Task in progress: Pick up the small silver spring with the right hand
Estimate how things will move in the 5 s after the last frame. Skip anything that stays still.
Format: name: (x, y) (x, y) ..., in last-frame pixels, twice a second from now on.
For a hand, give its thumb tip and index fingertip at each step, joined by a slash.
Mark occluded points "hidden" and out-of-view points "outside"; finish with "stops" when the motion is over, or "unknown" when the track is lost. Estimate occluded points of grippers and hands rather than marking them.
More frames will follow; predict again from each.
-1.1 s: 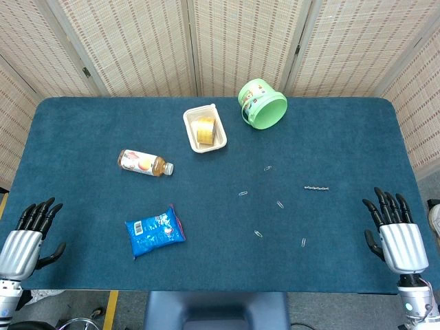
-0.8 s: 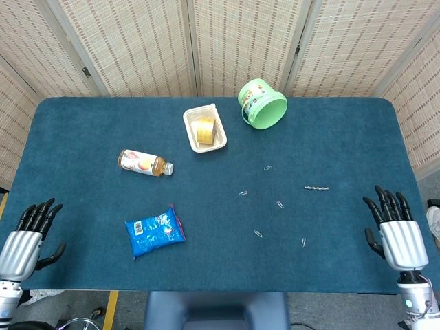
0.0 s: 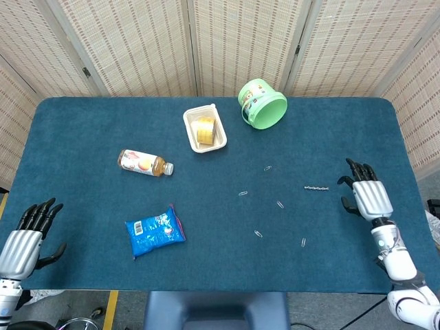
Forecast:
small silver spring: (316, 188) (316, 188) (316, 188) (316, 188) (316, 188) (316, 188) (318, 188) (320, 187) (322, 184) (319, 183) (307, 184)
right robot hand: (342, 197)/(338, 183) (319, 194)/(315, 184) (316, 192)/(313, 183) (311, 192)/(308, 185) (312, 192)/(308, 184) (307, 191)/(306, 186) (309, 191)/(308, 185) (311, 189)/(310, 184) (313, 187)/(312, 182) (311, 186)/(310, 181) (307, 187)/(306, 181)

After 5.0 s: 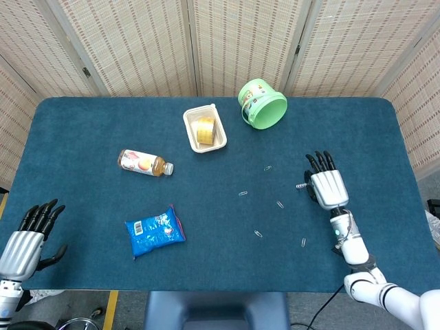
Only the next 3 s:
small silver spring: (307, 184) (300, 190) (292, 198) (294, 199) (315, 193) (343, 195) (343, 201)
silver paper clip: (280, 204) (280, 204) (280, 204) (285, 203) (306, 196) (333, 198) (332, 204)
right robot hand: (307, 187)/(306, 181) (300, 192)/(298, 186) (292, 199)/(290, 194) (295, 200)/(293, 195) (320, 195)/(318, 190) (347, 197)/(347, 191) (348, 200)/(348, 178)

